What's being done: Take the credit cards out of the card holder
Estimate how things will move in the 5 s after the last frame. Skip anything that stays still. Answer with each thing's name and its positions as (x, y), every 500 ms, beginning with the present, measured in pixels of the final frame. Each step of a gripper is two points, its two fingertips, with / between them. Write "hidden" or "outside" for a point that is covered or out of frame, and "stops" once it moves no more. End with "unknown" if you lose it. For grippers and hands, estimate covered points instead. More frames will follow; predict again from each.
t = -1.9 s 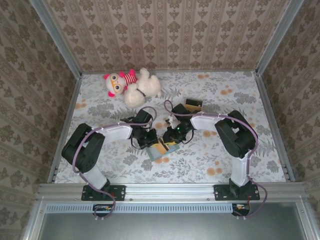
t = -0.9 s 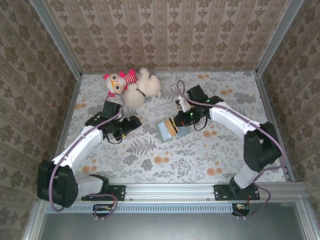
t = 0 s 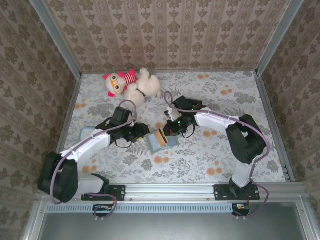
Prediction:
gold card with black stripe: (162, 137) (161, 140) (161, 143) (161, 143) (160, 143) (170, 138) (179, 113) (188, 108) (191, 108) stops
robot's left gripper: (143, 136)/(149, 132) (150, 143)/(153, 142) (150, 145)/(152, 144) (150, 145)/(152, 144) (150, 145)/(152, 144) (150, 145)/(152, 144) (143, 133)/(149, 129) (123, 131)/(136, 122) (121, 135)/(135, 125) stops
robot's right gripper: (164, 135)/(165, 135) (163, 138)/(164, 138) (164, 142)/(167, 142) (166, 144)/(167, 145) (164, 145)/(167, 145) (173, 141)/(173, 141) (183, 114)/(184, 113) (191, 107)/(192, 107) (195, 105)/(195, 105) (199, 107)/(199, 106) (197, 109)/(199, 105)

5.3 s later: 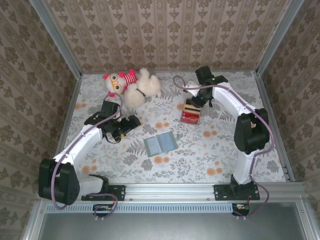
robot's left gripper: (126, 134)/(138, 125) (145, 140)/(154, 134) (147, 145)/(153, 141) (147, 147)/(153, 144) (150, 146)/(154, 144) (156, 144)/(158, 143) (152, 135)/(156, 133) (110, 116)/(127, 109) (91, 121)/(109, 117) (89, 124)/(107, 120) (94, 116)/(112, 115)
robot's right gripper: (195, 104)/(197, 100) (179, 110)/(185, 109) (165, 134)/(171, 134) (166, 139)/(172, 139) (165, 139)/(171, 139) (164, 139)/(168, 139) (164, 132)/(171, 132) (196, 93)/(216, 93) (219, 107)/(238, 109) (217, 109)/(235, 110) (214, 111)/(231, 111)

